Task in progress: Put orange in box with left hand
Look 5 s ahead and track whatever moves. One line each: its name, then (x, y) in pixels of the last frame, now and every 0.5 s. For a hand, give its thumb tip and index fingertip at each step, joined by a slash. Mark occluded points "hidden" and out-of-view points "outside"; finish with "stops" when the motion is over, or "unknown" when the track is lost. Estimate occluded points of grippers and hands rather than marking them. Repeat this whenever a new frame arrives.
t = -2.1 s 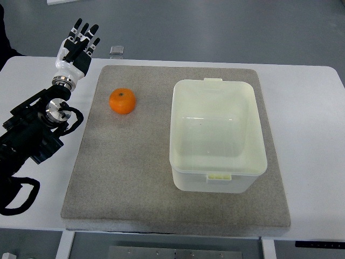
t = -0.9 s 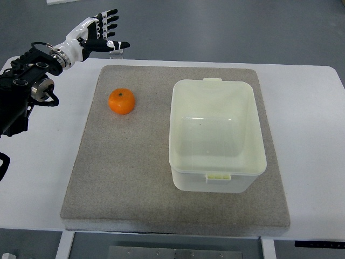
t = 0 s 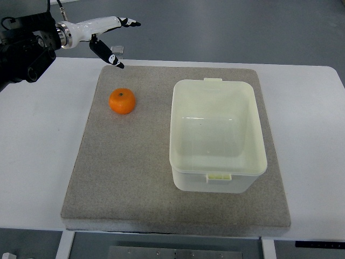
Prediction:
orange: (122, 101) (122, 101) (122, 101) (122, 101) (122, 101) (122, 101) (122, 101) (122, 101) (124, 95) (133, 82) (158, 61)
black and white robot hand: (123, 67)/(140, 24) (120, 94)/(147, 64) (110, 93)/(142, 68) (110, 101)/(143, 77) (112, 111)/(144, 88) (113, 118)/(145, 96) (113, 116)/(143, 96) (115, 114)/(139, 99) (120, 109)/(139, 95) (130, 97)/(149, 81) (154, 77)/(175, 60)

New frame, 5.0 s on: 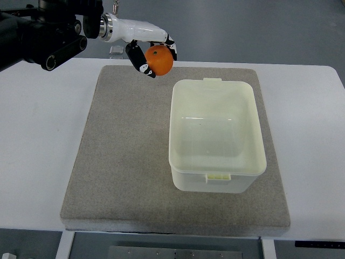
orange: (158, 60) (189, 62) (209, 95) (202, 125) (203, 129) (215, 141) (228, 159) (234, 165) (234, 168) stops
black and white robot hand: (155, 77)/(176, 59) (182, 81)/(210, 63) (197, 113)/(230, 101) (187, 139)/(220, 134) (190, 143)/(221, 138) (192, 141)/(235, 131) (189, 117)/(241, 98) (174, 74)/(220, 41) (157, 54)/(180, 14) (152, 40)/(137, 1) (139, 23)/(116, 0)
human hand: outside outside outside outside (6, 17)/(17, 18) (3, 26)/(16, 25) (2, 37)/(10, 29) outside outside outside outside

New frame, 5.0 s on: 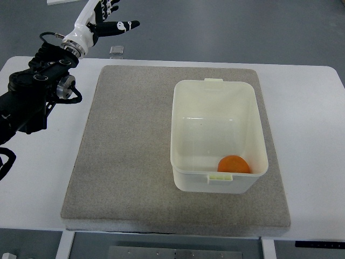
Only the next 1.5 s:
black and white robot hand: (139, 23)/(116, 0) (112, 17)/(94, 2) (110, 21)/(91, 7) (108, 22)/(87, 9)

